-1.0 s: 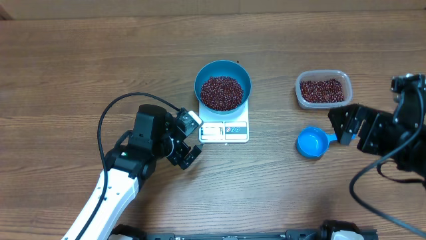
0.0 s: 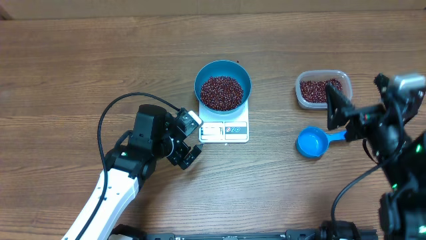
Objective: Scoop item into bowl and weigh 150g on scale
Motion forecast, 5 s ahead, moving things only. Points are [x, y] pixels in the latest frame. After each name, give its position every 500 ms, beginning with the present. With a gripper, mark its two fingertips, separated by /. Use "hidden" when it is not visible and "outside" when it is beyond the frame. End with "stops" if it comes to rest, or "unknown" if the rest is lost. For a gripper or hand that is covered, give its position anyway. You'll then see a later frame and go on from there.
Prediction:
robot's left gripper: [178, 124]/[201, 147] [178, 124]/[201, 147] [178, 124]/[201, 147] [178, 124]/[201, 147] [178, 124]/[201, 147] [178, 124]/[201, 147] [178, 124]/[201, 147] [169, 117]/[194, 141] [122, 107]/[160, 124] [120, 130]/[157, 140] [119, 136]/[155, 144]
robot's right gripper: [329, 86]/[376, 77] [308, 121]/[351, 108] [300, 136]/[339, 124] [298, 138]/[335, 129] stops

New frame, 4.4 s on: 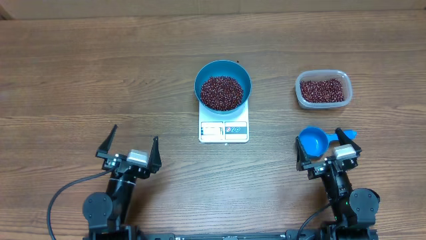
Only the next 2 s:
robot's left gripper: [118, 126]/[156, 137] [119, 136]/[155, 145] stops

